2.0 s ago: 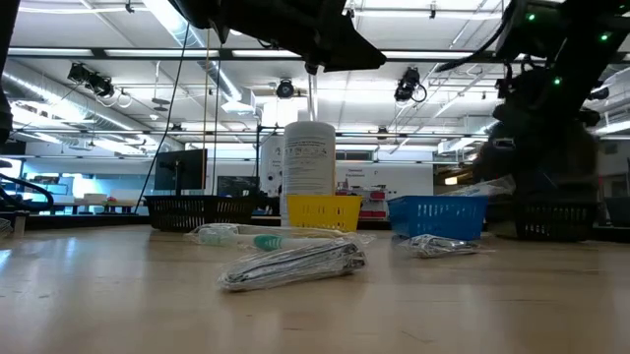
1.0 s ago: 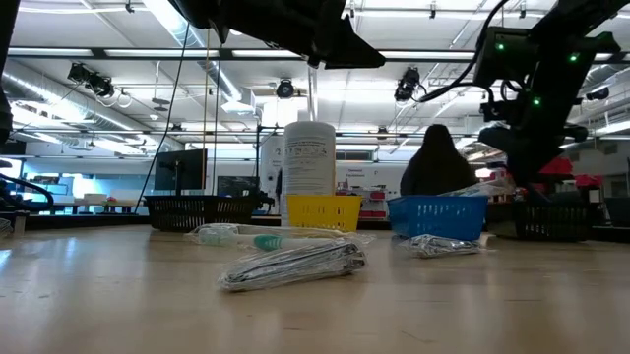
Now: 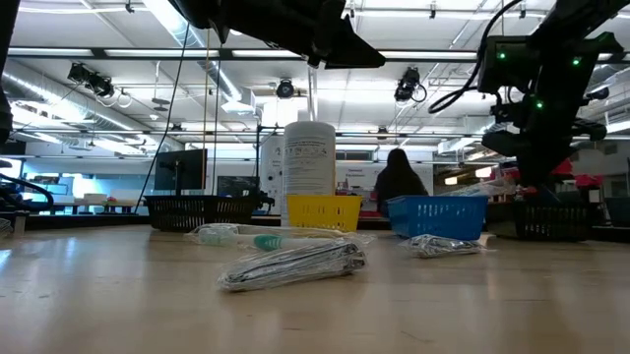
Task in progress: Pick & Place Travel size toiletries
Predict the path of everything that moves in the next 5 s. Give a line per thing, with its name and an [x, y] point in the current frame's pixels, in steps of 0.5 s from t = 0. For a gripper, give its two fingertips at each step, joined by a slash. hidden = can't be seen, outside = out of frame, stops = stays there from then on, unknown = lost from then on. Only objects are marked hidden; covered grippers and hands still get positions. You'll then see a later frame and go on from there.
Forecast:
robot's left gripper: [380, 63]/[385, 61] [380, 63]/[385, 61] [380, 63]/[385, 61] [380, 63]/[385, 61] [380, 63]/[385, 61] [383, 54]/[387, 51] [385, 41]/[390, 38] [390, 50]/[393, 44] [387, 55]/[391, 50] stops
robot's right gripper: [525, 185]/[532, 184] [524, 186]/[530, 185] [522, 187]/[532, 184] [504, 184]/[514, 182] [453, 166]/[455, 166] [422, 141]/[422, 141] [420, 137]/[420, 137] [447, 120]/[447, 120] [502, 96]/[494, 101] [501, 89]/[493, 96] [524, 55]/[513, 64]

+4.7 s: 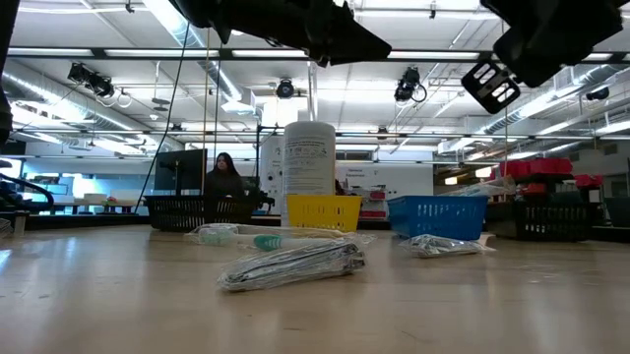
robot's right gripper: [528, 58]/[518, 67] [523, 55]/[513, 64] [520, 47]/[510, 57] [507, 27]/[498, 38] outside/[611, 41] [609, 83]/[591, 87] [577, 60]/[559, 66] outside outside outside outside

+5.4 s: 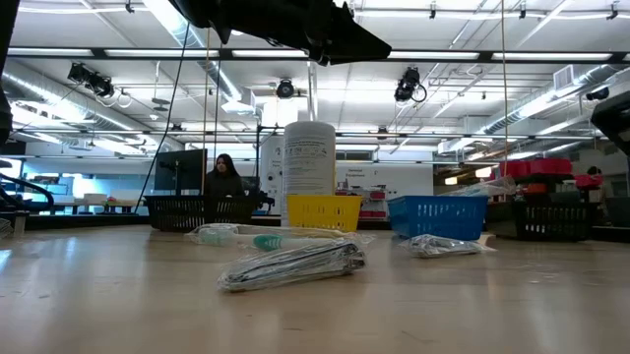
plastic-wrapped white tube: hidden hidden hidden hidden hidden hidden [444, 98] [425, 102] [392, 107] [379, 107] [377, 108]
robot's left gripper: [388, 54]/[390, 51] [388, 54]/[390, 51] [388, 54]/[390, 51] [388, 54]/[390, 51] [388, 54]/[390, 51] [389, 47]/[393, 41] [339, 39]/[341, 30] [349, 53]/[353, 43] [360, 91]/[364, 84] [366, 87]/[369, 82] [364, 88]/[370, 79]
robot's right gripper: outside outside outside outside outside outside [592, 166]/[559, 157] [405, 130]/[409, 123] [400, 122]/[404, 114] [389, 116]/[394, 108] [390, 118]/[394, 111]

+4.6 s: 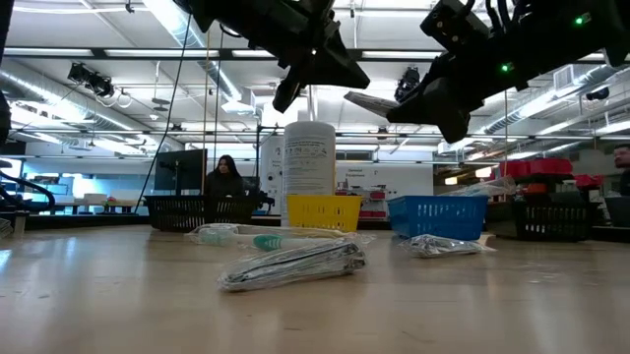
plastic-wrapped white tube: [377, 106] [378, 108] [378, 111] [376, 113] [354, 115] [272, 132] [194, 170] [190, 191] hidden hidden hidden
robot's left gripper: [367, 85]/[368, 84] [359, 93]/[368, 83] [351, 113]/[364, 97] [361, 105]/[362, 104] [356, 110]/[357, 110] [260, 104]/[260, 104] [190, 160]/[190, 160] [179, 181]/[183, 182] [184, 176]/[193, 179] [230, 156]/[237, 156] [263, 133]/[267, 131]
robot's right gripper: [389, 117]/[393, 109] [390, 120]/[395, 112] [390, 119]/[395, 112] [389, 120]/[394, 113] [387, 123]/[394, 114] [393, 138]/[401, 128] [390, 140]/[395, 131] [388, 146]/[390, 138] [388, 146]/[390, 138] [388, 146]/[390, 138] [389, 150]/[387, 144]

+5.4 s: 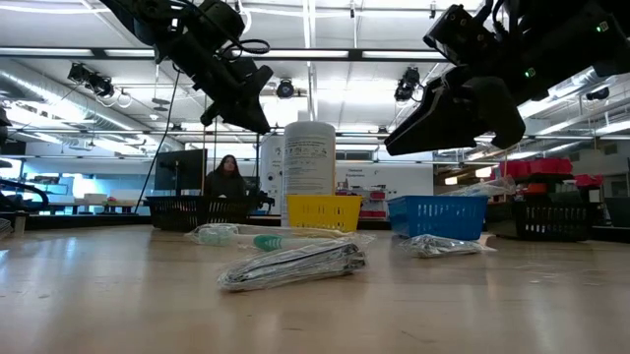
plastic-wrapped nail clipper: [442, 246] [442, 246] [442, 246] [442, 246] [442, 246] [442, 246] [439, 246] [401, 212] [355, 166] [337, 149] [332, 149]
robot's left gripper: [266, 132]/[270, 130] [289, 114]/[291, 111] [289, 91]/[289, 86] [290, 98]/[290, 93] [289, 108]/[291, 103] [290, 106]/[292, 101] [290, 106]/[292, 101] [290, 106]/[292, 101] [304, 92]/[304, 86] [322, 144]/[324, 144] [327, 141]/[327, 141]
robot's right gripper: [389, 150]/[387, 144] [379, 138]/[379, 133] [377, 135]/[379, 131] [375, 132]/[376, 129] [415, 158]/[405, 158] [462, 205]/[441, 207] [460, 264]/[439, 258] [441, 245]/[435, 244] [353, 161]/[353, 160] [345, 152]/[345, 151] [345, 153]/[345, 152]

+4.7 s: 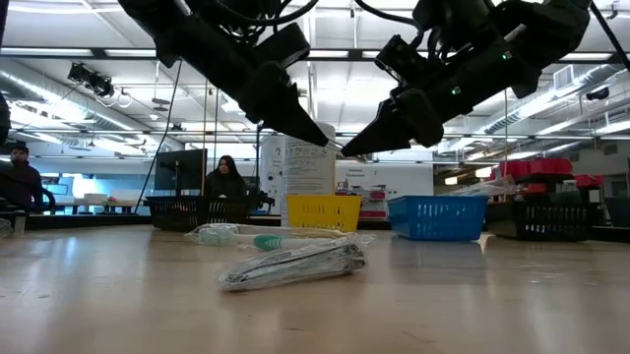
plastic-wrapped nail clipper: [337, 148] [330, 150] [322, 165] hidden hidden hidden hidden hidden hidden hidden hidden
robot's left gripper: [325, 143]/[326, 143] [326, 142]/[327, 142] [316, 147]/[318, 148] [310, 190]/[315, 191] [318, 161]/[326, 161] [316, 78]/[322, 70] [309, 79]/[316, 63] [317, 59]/[329, 39] stops
robot's right gripper: [344, 152]/[345, 151] [346, 153]/[346, 151] [390, 205]/[390, 205] [374, 187]/[374, 188] [375, 187]/[374, 188] [372, 184]/[372, 186] [372, 183]/[371, 185] [371, 183]/[371, 185] [371, 183]/[371, 185] [371, 183]/[371, 185] [365, 178]/[367, 179]

